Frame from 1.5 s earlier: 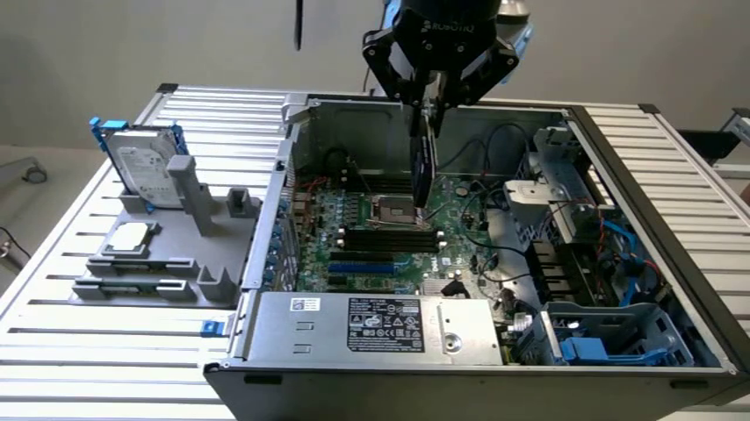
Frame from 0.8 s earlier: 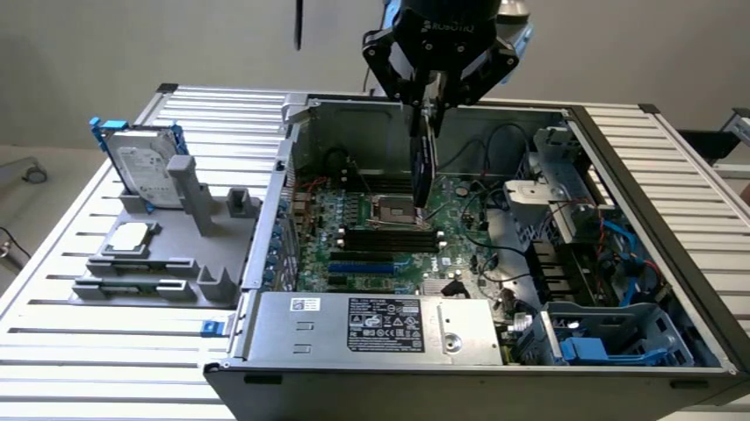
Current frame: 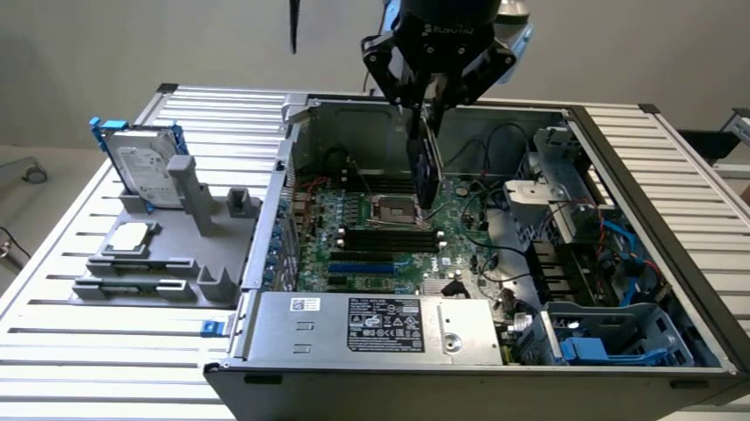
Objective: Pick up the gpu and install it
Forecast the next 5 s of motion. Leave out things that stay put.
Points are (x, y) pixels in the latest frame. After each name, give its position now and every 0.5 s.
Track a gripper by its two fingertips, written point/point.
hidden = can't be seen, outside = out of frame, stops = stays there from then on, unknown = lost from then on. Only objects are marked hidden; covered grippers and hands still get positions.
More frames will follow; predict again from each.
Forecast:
graphics card: (424, 150) (423, 150) (421, 151) (420, 152) (418, 153) (415, 155) (413, 156) (410, 157) (408, 160) (405, 163) (404, 166)
gripper: (427, 131)/(411, 132) (425, 133)/(410, 134) (423, 135)/(409, 137) (421, 137)/(408, 140) (420, 139)/(407, 143) (418, 142)/(406, 146) (416, 144)/(405, 150) (415, 147)/(405, 153) (413, 150)/(404, 156) (412, 153)/(404, 160) (410, 156)/(404, 163)

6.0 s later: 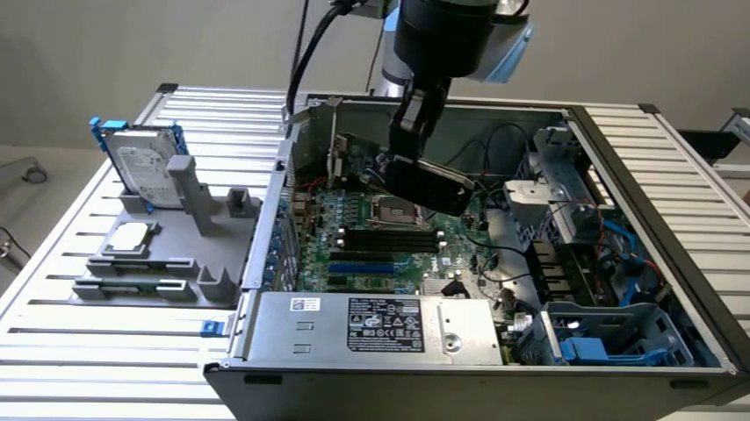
graphics card: (401, 174) (399, 179) (398, 184) (396, 189) (395, 194) (386, 200) (379, 206) (375, 210) (371, 214) (368, 219) (364, 223)
gripper: (408, 163)/(404, 171) (406, 167)/(404, 176) (405, 172)/(404, 181) (404, 178)/(404, 187) (401, 184)/(401, 194) (391, 190)/(392, 200) (385, 194)/(385, 203) (382, 198)/(383, 208) (377, 205)/(378, 215) (373, 211)/(374, 221) (373, 216)/(373, 226)

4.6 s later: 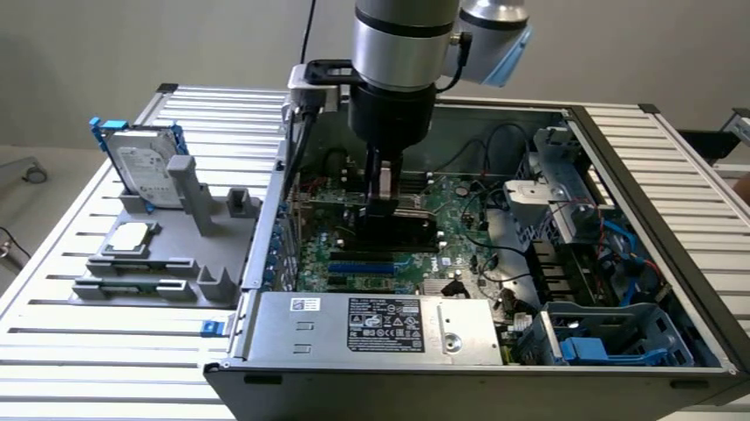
graphics card: (367, 220) (364, 225) (361, 230) (359, 235) (358, 238) (357, 241) stops
gripper: (373, 212)/(374, 222) (372, 217)/(373, 227) (371, 222)/(371, 232) (370, 227)/(370, 237) (368, 232)/(369, 242) (368, 234)/(368, 244) stops

